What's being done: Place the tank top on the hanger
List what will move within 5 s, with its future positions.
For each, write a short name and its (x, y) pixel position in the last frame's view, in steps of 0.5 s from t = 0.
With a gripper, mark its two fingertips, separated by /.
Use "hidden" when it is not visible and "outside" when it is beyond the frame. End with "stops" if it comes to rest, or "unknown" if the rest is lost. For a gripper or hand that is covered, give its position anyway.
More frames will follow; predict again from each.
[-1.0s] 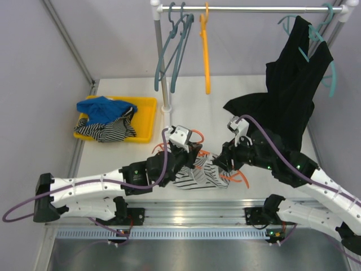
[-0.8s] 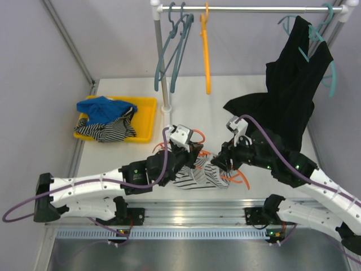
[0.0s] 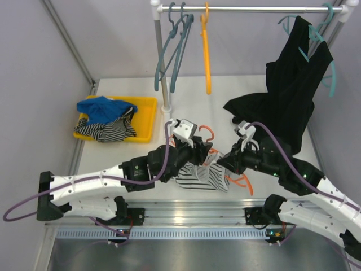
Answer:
black and white striped tank top: (200, 171) (208, 161) (223, 137) (236, 113) (244, 102) (255, 85) (259, 81) (259, 81) (259, 83) stops
red-orange plastic hanger: (210, 160) (228, 149) (245, 124) (254, 92) (269, 75) (281, 56) (287, 49) (286, 46) (285, 48) (288, 49) (288, 49)
robot's left gripper: (201, 138)/(211, 143) (192, 133)/(203, 139) (186, 132)/(197, 138) (182, 131)/(193, 137) (181, 131)/(193, 138) (179, 130)/(191, 138) (179, 130)/(191, 138) (181, 130)/(194, 138) stops
robot's right gripper: (218, 160)/(219, 159) (234, 151)/(235, 151) (253, 124)/(254, 124) (256, 90)/(258, 91) (272, 78)/(273, 78) (282, 58)/(283, 58) (292, 48)/(294, 49) (288, 49)/(290, 49) (287, 51)/(288, 51) (283, 53)/(295, 57) (285, 63)/(304, 68)

